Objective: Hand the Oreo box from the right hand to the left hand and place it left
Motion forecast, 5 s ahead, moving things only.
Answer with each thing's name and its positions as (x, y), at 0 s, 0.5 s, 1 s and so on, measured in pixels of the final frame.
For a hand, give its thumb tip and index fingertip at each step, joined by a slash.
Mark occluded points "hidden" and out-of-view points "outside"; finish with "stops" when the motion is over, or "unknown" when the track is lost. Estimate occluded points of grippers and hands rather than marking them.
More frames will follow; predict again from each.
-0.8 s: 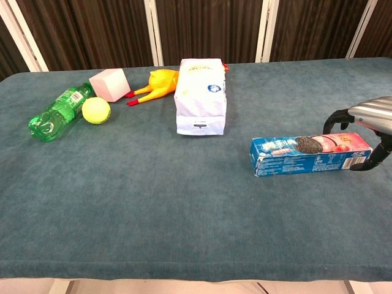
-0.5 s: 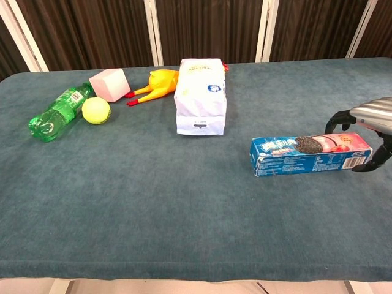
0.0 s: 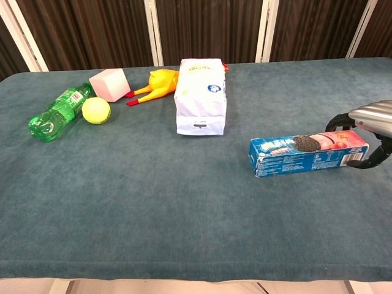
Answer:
blue and pink Oreo box: (308, 154) (303, 138) (244, 132) (181, 131) (164, 128) (166, 129) (167, 130) (161, 125) (132, 120) (84, 143) (50, 171)
left robot hand: outside outside outside (32, 176)/(72, 103) (79, 170)/(108, 98) (119, 163)/(137, 101) (130, 156)/(141, 114) (120, 147)/(127, 111) (77, 132)/(86, 98) (21, 152)/(35, 119) outside
right robot hand: (347, 163)/(326, 133) (341, 147)/(323, 117) (289, 139)/(270, 105) (233, 136)/(213, 100) (214, 133)/(196, 98) (213, 130)/(195, 99) (212, 127)/(196, 99) (214, 124)/(198, 93) (250, 100)/(224, 62) (323, 96)/(284, 55) (379, 113)/(336, 72)

